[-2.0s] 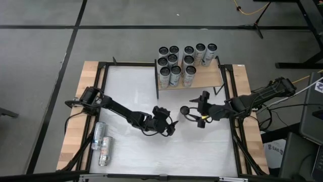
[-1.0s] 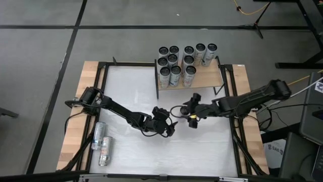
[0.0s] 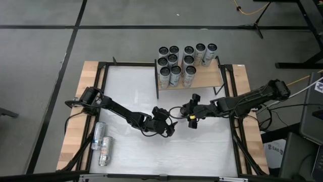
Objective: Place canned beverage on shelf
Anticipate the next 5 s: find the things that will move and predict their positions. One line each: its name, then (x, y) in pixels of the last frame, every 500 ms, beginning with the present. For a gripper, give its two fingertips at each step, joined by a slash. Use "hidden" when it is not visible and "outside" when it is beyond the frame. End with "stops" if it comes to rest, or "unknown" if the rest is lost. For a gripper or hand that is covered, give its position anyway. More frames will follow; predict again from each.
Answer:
silver beverage can: (183, 114) (184, 114) (187, 112) (195, 102) (206, 83) (204, 77) (202, 71) (200, 67) stops
robot's right gripper: (182, 116)/(183, 107) (182, 116)/(183, 107) (185, 114)/(186, 106) (192, 105)/(194, 95) (204, 82)/(207, 73) (204, 70)/(205, 61) (201, 66)/(202, 58) (198, 66)/(198, 58) (198, 64)/(199, 56) stops

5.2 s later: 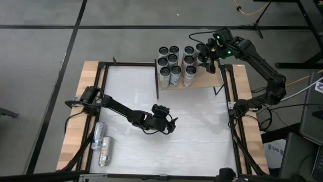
silver beverage can: (105, 151) (105, 151) (105, 151) (105, 151) (105, 151) (105, 151) (105, 151) (105, 151) (118, 147) (141, 133) (159, 110)
robot's left gripper: (170, 109)/(178, 118) (170, 109)/(178, 118) (170, 111)/(178, 120) (155, 114)/(162, 122) (118, 140)/(129, 145) (101, 152)/(114, 157) (98, 154)/(110, 159) (100, 154)/(112, 159) (107, 154)/(115, 158) (137, 140)/(144, 143) (158, 112)/(165, 117)
robot's right gripper: (198, 65)/(199, 55) (199, 65)/(200, 54) (205, 64)/(207, 53) (203, 86)/(200, 74) (192, 112)/(187, 99) (180, 130)/(174, 118) (177, 132)/(171, 121) (177, 132)/(171, 121) (177, 132)/(172, 121) (180, 131)/(175, 120) (173, 116)/(174, 105)

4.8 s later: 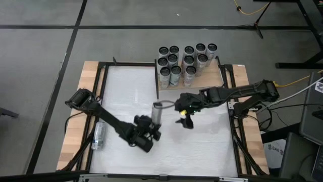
silver beverage can: (156, 115) (162, 102) (162, 102) (162, 102) (164, 103) (166, 105) (168, 105) (180, 104) (201, 99) (197, 112) (192, 118)
robot's left gripper: (152, 121)/(159, 126) (160, 104)/(167, 109) (161, 105)/(168, 109) (162, 105)/(169, 110) (164, 106)/(171, 111) (165, 106)/(173, 113) (167, 106)/(175, 113) (171, 110)/(178, 118) (171, 110)/(178, 119) (171, 107)/(178, 115) (174, 105)/(180, 112)
robot's right gripper: (176, 123)/(175, 112) (167, 110)/(170, 100) (162, 103)/(166, 93) (161, 104)/(165, 94) (158, 103)/(163, 94) (158, 104)/(161, 96) (159, 107)/(161, 99) (168, 107)/(169, 99) (193, 100)/(193, 90) (195, 116)/(191, 107) (190, 123)/(187, 114)

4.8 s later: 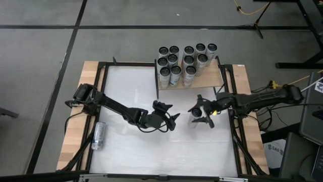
silver beverage can: (194, 118) (189, 119) (184, 120) stops
robot's left gripper: (173, 106)/(180, 113) (173, 102)/(180, 110) (170, 105)/(177, 113) (170, 106)/(176, 114) (170, 106)/(176, 114) (170, 106)/(176, 114) (170, 106)/(176, 114) (168, 106)/(175, 114) (166, 106)/(173, 115) stops
robot's right gripper: (192, 120)/(189, 112) (186, 123)/(183, 115) (180, 124)/(177, 116) (179, 125)/(175, 117) (178, 125)/(175, 117) (179, 127)/(175, 115) (177, 126)/(173, 113) (176, 119)/(173, 106) (177, 112)/(179, 100) (177, 119)/(181, 106) (177, 119)/(183, 108)

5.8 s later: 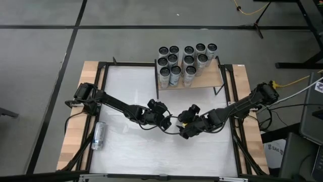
silver beverage can: (182, 121) (182, 121) (182, 121) (185, 119) (195, 113) (205, 100) (209, 87) (207, 78) (203, 77) stops
robot's right gripper: (177, 125)/(182, 114) (177, 125)/(182, 113) (178, 123)/(181, 115) (181, 120)/(185, 113) (190, 114)/(192, 106) (206, 104)/(206, 95) (208, 89)/(209, 79) (205, 81)/(206, 72) (201, 78)/(202, 70) (199, 78)/(199, 70) (198, 78)/(199, 70)

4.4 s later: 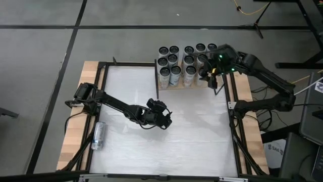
robot's left gripper: (165, 104)/(172, 112) (165, 104)/(172, 112) (165, 104)/(172, 112) (165, 104)/(172, 112) (165, 104)/(172, 112) (163, 104)/(170, 112) (133, 119)/(141, 124) (107, 127)/(117, 133) (96, 128)/(107, 132) (93, 127)/(103, 131) (99, 131)/(108, 135)
robot's right gripper: (200, 78)/(200, 70) (198, 78)/(199, 70) (198, 78)/(200, 69) (198, 78)/(200, 67) (199, 70)/(201, 58) (200, 77)/(199, 66) (199, 102)/(194, 89) (192, 118)/(187, 105) (187, 123)/(183, 110) (184, 124)/(180, 112) (184, 124)/(180, 112)

